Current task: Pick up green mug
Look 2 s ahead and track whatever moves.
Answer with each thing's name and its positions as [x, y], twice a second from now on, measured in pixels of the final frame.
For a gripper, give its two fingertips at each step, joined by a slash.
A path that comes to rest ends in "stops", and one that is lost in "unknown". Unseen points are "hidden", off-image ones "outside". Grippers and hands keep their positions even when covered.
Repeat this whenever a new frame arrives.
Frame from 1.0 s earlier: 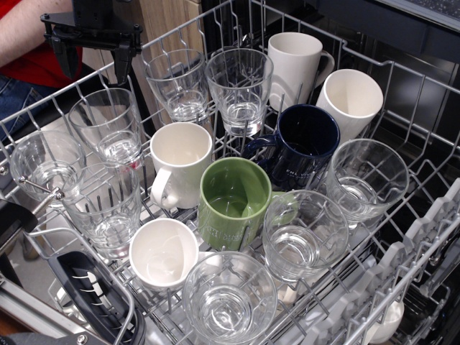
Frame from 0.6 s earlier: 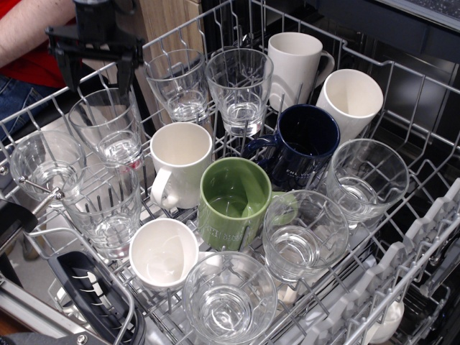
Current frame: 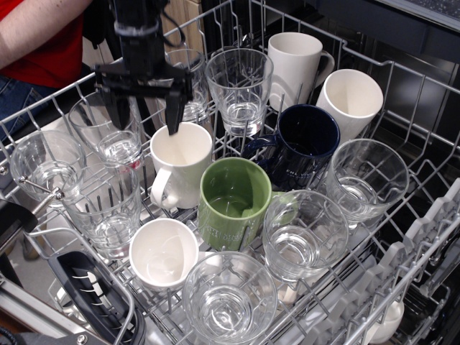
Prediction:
black robot gripper: [122, 130]/[172, 134] [167, 160]/[218, 165] [176, 185]/[225, 190] [187, 199]/[221, 203] [194, 203]/[213, 204]

